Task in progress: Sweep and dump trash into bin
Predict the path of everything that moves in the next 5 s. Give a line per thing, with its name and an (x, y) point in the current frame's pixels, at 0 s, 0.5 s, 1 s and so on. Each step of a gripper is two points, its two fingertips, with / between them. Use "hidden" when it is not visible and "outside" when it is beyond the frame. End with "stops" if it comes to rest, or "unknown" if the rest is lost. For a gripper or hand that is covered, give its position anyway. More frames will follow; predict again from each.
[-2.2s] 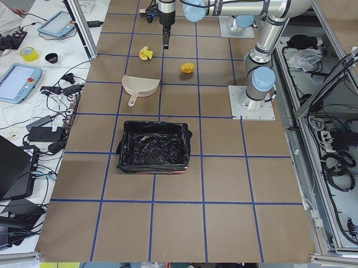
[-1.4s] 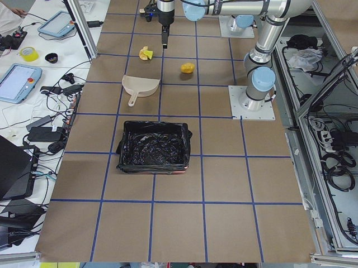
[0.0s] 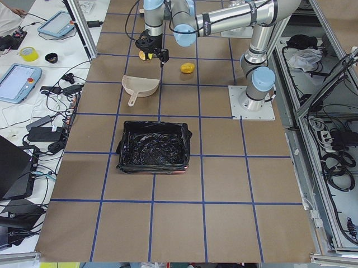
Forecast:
beige dustpan: (140, 88) (140, 88) (140, 88) (140, 88) (140, 88) (140, 88) (140, 88) (140, 86) (141, 80) (142, 76) (142, 76)
beige hand brush: (155, 11) (155, 11) (155, 11) (155, 11) (155, 11) (154, 10) (153, 10) (151, 17) (154, 33) (157, 44) hidden
left gripper: (162, 67)/(147, 60) (150, 79)/(133, 74) (143, 89)/(125, 86) (139, 97)/(122, 94) (139, 100)/(123, 97) (141, 101)/(125, 99) (141, 103)/(127, 101) (135, 101)/(129, 100) (135, 93)/(130, 92) (135, 88)/(130, 87) (136, 88)/(130, 87)
right gripper: outside (169, 9)/(168, 4) (169, 9)/(168, 4) (169, 9)/(168, 4) (169, 9)/(168, 4) (169, 8)/(168, 4) (168, 8)/(167, 4) (167, 16)/(166, 12) (168, 33)/(168, 29) (169, 46)/(169, 42) (169, 51)/(169, 47)

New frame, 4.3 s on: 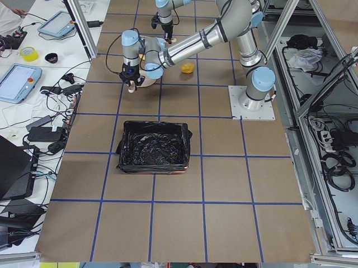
beige dustpan: (142, 76) (142, 76) (142, 76) (142, 75) (143, 75) (146, 75) (157, 76) (167, 78) (172, 80) (176, 83) (175, 82)
beige hand brush: (157, 44) hidden hidden hidden hidden hidden hidden (190, 43) hidden hidden hidden
orange bread roll: (187, 68) (187, 68) (187, 68) (187, 68) (187, 68) (187, 68) (187, 68) (187, 68) (187, 69) (185, 70) (180, 77)
left gripper: (135, 88)/(130, 87) (136, 88)/(130, 87) (136, 88)/(130, 87) (136, 87)/(130, 86) (136, 86)/(130, 85) (138, 86)/(132, 84) (147, 88)/(141, 86) (156, 89)/(150, 88) (162, 92)/(156, 91) (167, 95)/(161, 94) (167, 95)/(160, 93)
right gripper: (169, 44)/(169, 40) (169, 49)/(169, 45) (169, 55)/(168, 51) (169, 55)/(168, 51) (169, 49)/(168, 45) (172, 45)/(172, 41) (186, 45)/(186, 41) (200, 45)/(200, 41) (205, 52)/(204, 48) (205, 62)/(205, 58) (199, 64)/(198, 60)

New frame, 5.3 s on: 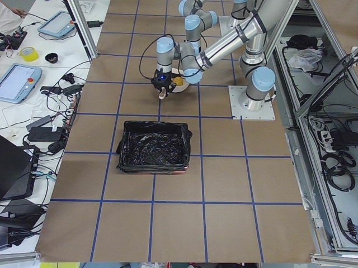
beige dustpan: (175, 82) (169, 77) (164, 72) (159, 67) (156, 82) (154, 99) (147, 116) (133, 130) (130, 131) (128, 131) (127, 130)
beige hand brush: hidden hidden hidden (148, 15) (149, 13) (151, 11) stops
yellow sponge: hidden hidden hidden (156, 65) (152, 81) (148, 98) (139, 114) (125, 126) (131, 131) (137, 136) (141, 137)
pale curved croissant: hidden hidden hidden (157, 60) (153, 75) (149, 92) (141, 107) (128, 119) (143, 131) (158, 142) (166, 147)
orange bread roll: (177, 81) (173, 77) (169, 72) (165, 68) (162, 85) (159, 104) (150, 121) (136, 136) (153, 145) (169, 153) (177, 157)
left gripper: (166, 94)/(160, 93) (161, 91)/(155, 89) (155, 87)/(149, 85) (150, 83)/(144, 81) (141, 99)/(136, 96) (133, 117)/(127, 113) (122, 132)/(117, 128) (108, 144)/(106, 139) (104, 137)/(102, 132) (100, 130)/(99, 124) (100, 117)/(100, 112)
right gripper: (195, 65)/(195, 61) (184, 49)/(184, 45) (174, 33)/(173, 29) (163, 17)/(162, 13) (164, 14)/(163, 10) (166, 11)/(165, 7) (167, 10)/(166, 6) stops

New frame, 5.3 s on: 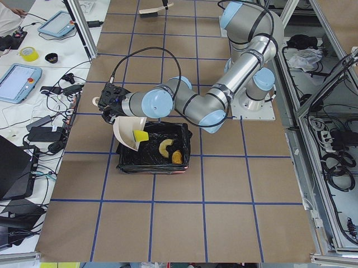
beige dustpan: (126, 128) (131, 119) (136, 109) (139, 94) (140, 73) (139, 73) (138, 79) (138, 84) stops
yellow sponge: (141, 136) (139, 140) (136, 145) stops
left gripper: (104, 107)/(104, 101) (108, 104)/(107, 98) (111, 101)/(111, 96) (116, 93)/(115, 88) (122, 78)/(119, 74) (126, 82)/(122, 79) (129, 90)/(124, 88) (133, 98)/(126, 97) (133, 99)/(127, 98) stops

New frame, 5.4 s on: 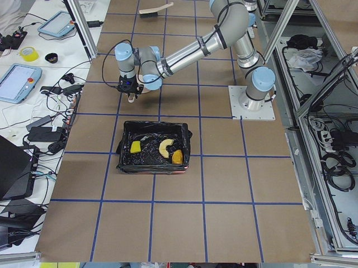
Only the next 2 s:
left gripper: (136, 98)/(128, 97) (136, 89)/(131, 86) (135, 80)/(135, 76) (141, 69)/(142, 63) (151, 56)/(152, 51)

